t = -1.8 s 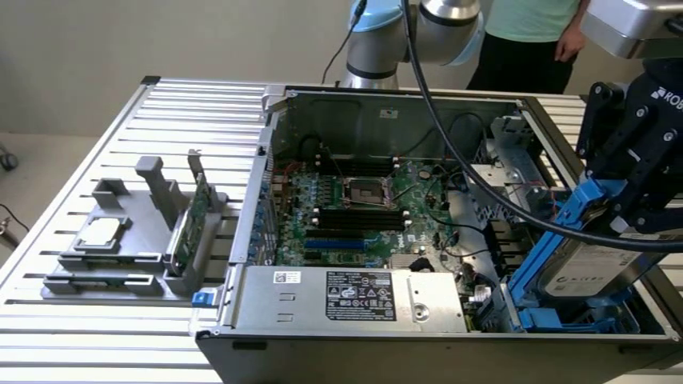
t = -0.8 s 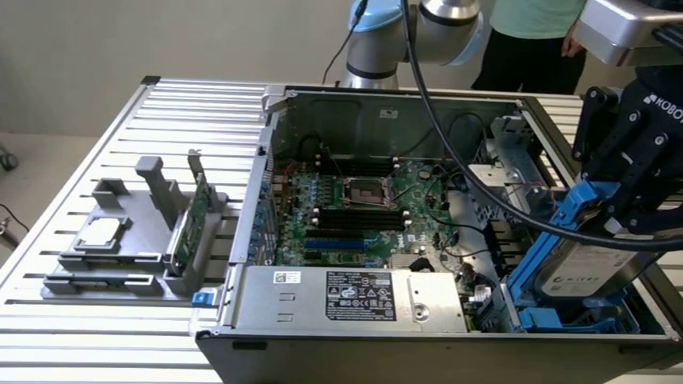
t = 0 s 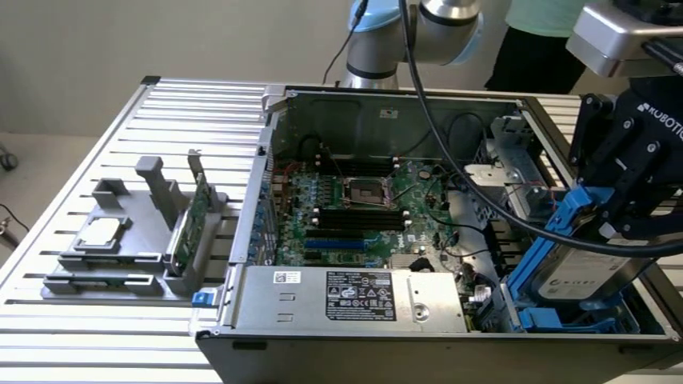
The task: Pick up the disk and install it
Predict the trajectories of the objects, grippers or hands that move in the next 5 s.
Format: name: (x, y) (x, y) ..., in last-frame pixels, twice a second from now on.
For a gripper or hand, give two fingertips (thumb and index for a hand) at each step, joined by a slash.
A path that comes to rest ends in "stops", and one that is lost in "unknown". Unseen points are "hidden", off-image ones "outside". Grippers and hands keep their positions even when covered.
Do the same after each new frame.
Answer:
hard disk in blue caddy: (593, 251) (590, 255) (588, 258) (584, 263) (580, 268) (577, 272) (574, 276) (572, 279) (569, 283) (567, 286) (564, 290)
human hand: outside outside (606, 21)/(610, 28) (589, 31)/(593, 37) (567, 43)/(572, 48) (553, 42)/(559, 47) (549, 36)/(555, 41) (550, 34)/(555, 39) (558, 44)/(564, 49) (562, 50)/(568, 54) (561, 50)/(567, 54)
gripper: (570, 230)/(583, 250) (567, 233)/(579, 254) (564, 236)/(575, 257) (560, 241)/(571, 261) (556, 245)/(566, 266) (552, 249)/(563, 269) (552, 254)/(562, 274) (551, 257)/(560, 278) (549, 260)/(558, 280) (546, 264)/(556, 285) (545, 270)/(554, 290)

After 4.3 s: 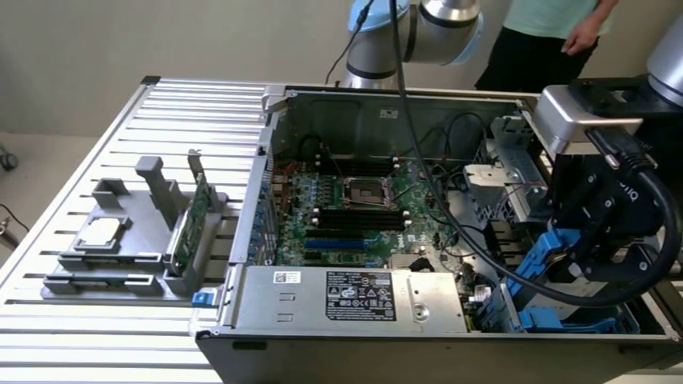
hard disk in blue caddy: (568, 285) (565, 289) (563, 292) (560, 296) (558, 300) (557, 302) (556, 303) (555, 304) (548, 310) (538, 319) (537, 321)
gripper: (547, 263)/(557, 283) (546, 268)/(555, 288) (543, 273)/(552, 294) (540, 277)/(549, 298) (537, 281)/(546, 301) (535, 283)/(543, 303) (533, 284)/(542, 305) (533, 284)/(542, 305) (533, 284)/(542, 305) (532, 276)/(546, 310) (535, 272)/(550, 307)

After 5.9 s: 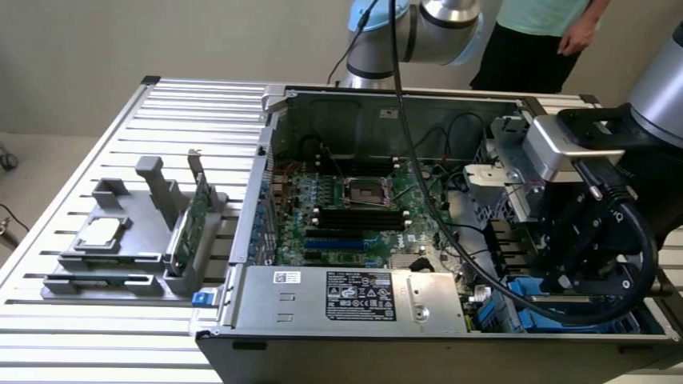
gripper: (540, 273)/(550, 294) (549, 279)/(552, 285) (554, 282)/(554, 283) (554, 286)/(554, 286) (554, 289)/(555, 290) (554, 291)/(554, 291) (555, 290)/(555, 291) (561, 284)/(562, 285) (571, 275)/(572, 275) (577, 268)/(577, 268) (577, 268)/(577, 268)

